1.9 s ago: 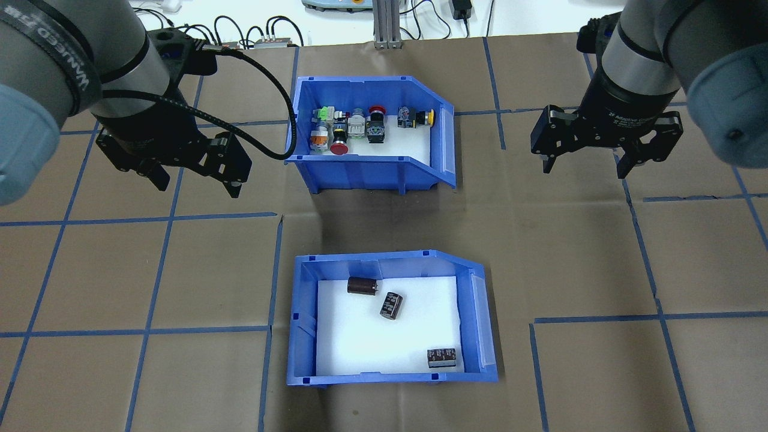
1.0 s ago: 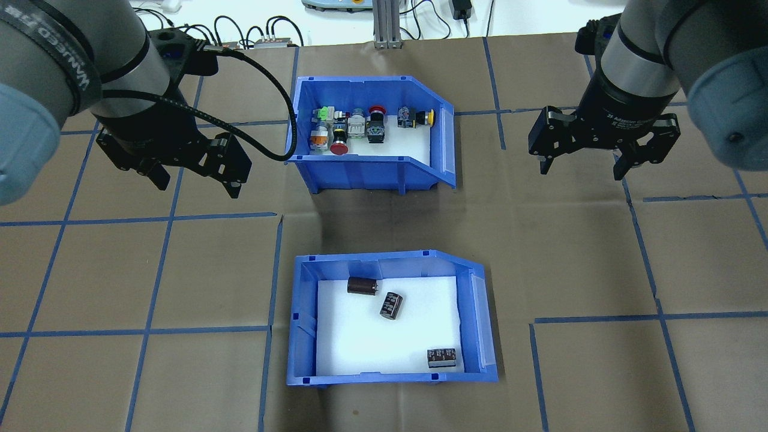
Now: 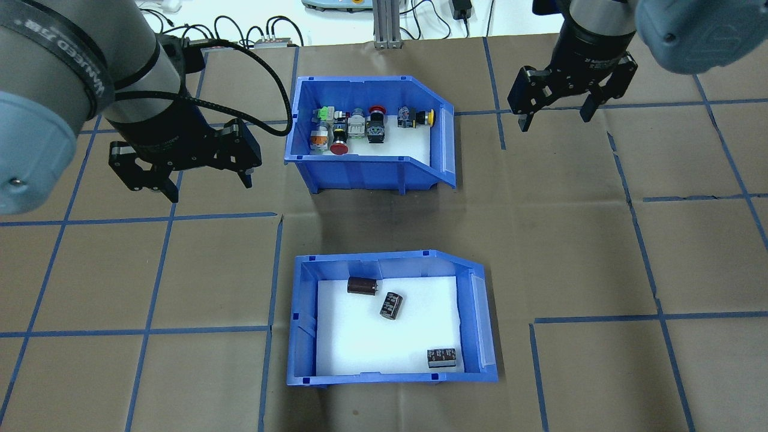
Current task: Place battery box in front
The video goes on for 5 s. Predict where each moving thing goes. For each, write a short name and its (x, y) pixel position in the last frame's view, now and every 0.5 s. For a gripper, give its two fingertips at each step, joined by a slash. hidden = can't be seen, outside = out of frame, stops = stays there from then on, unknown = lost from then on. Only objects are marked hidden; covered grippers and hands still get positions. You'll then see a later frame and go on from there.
blue bin with black batteries: (391, 317) (391, 317) (391, 317) (391, 317) (391, 317) (391, 317) (391, 317) (393, 314) (387, 301) (338, 273) (299, 228)
blue bin with colored push buttons: (371, 133) (371, 133) (371, 133) (371, 133) (371, 133) (371, 133) (371, 132) (374, 127) (399, 117) (482, 91) (553, 89)
left gripper: (175, 202)/(248, 186) (234, 290)/(293, 242) (269, 369)/(307, 292) (309, 404)/(321, 311) (336, 419)/(342, 329) (353, 421)/(356, 341) (363, 415)/(364, 348) (373, 397)/(373, 364) (368, 378)/(368, 356) (304, 347)/(306, 324) (258, 289)/(263, 270)
right gripper: (524, 130)/(586, 120) (477, 119)/(516, 88) (422, 121)/(442, 77) (368, 127)/(379, 78) (345, 159)/(351, 104) (337, 174)/(342, 122) (338, 178)/(341, 135) (345, 159)/(346, 137) (373, 142)/(373, 122) (466, 109)/(466, 87) (548, 102)/(548, 80)

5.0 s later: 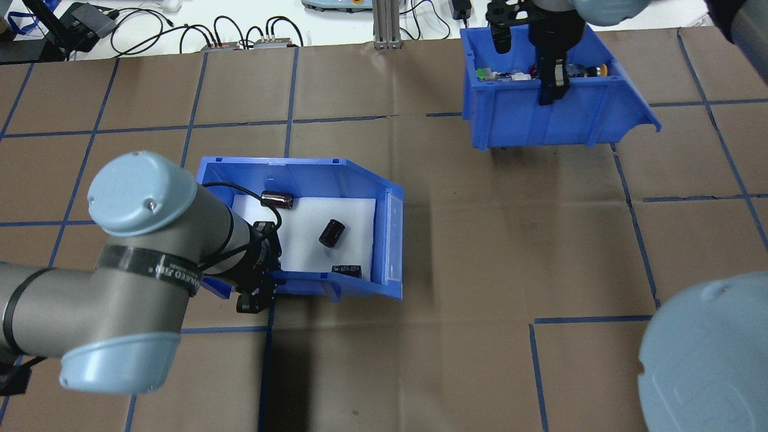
blue bin with black batteries: (299, 228) (316, 142) (355, 94) (380, 100) (398, 107) (398, 113) stops
blue bin with colored push buttons: (553, 89) (597, 108) (624, 126) (625, 128) (624, 134) (620, 142) (616, 163) (598, 194) (563, 211) (520, 225) (468, 235)
left gripper: (258, 289)/(263, 270) (281, 189)/(282, 169) (327, 133)/(327, 113) (357, 139)/(357, 119) (378, 145)/(378, 125) (382, 148)/(382, 128) (377, 147)/(378, 114) (348, 140)/(368, 99) (281, 148)/(332, 117) (230, 167)/(298, 154) (205, 220)/(275, 222)
right gripper: (548, 102)/(548, 80) (605, 126)/(604, 104) (637, 153)/(636, 132) (638, 155)/(637, 135) (637, 161)/(636, 141) (634, 170)/(633, 149) (631, 196)/(630, 175) (618, 233)/(617, 211) (568, 260)/(567, 236) (515, 283)/(513, 259) (456, 303)/(455, 280)

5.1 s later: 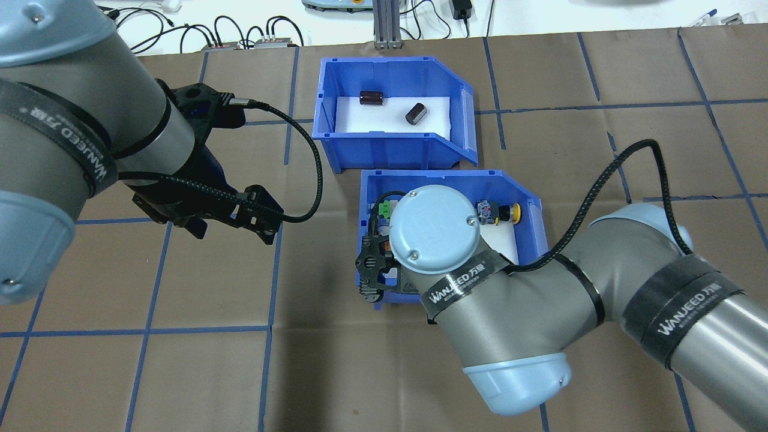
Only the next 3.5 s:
blue bin with colored push buttons: (454, 238) (445, 248) (444, 257) stops
left gripper: (199, 236)/(269, 242) (168, 234)/(236, 239) (159, 224)/(228, 231) (174, 222)/(243, 233) stops
right gripper: (439, 308)/(439, 286) (426, 318)/(426, 295) (427, 322)/(427, 289) (462, 314)/(466, 248) (510, 249)/(550, 197) (537, 185)/(599, 160) (550, 152)/(621, 151) (545, 138)/(616, 145)

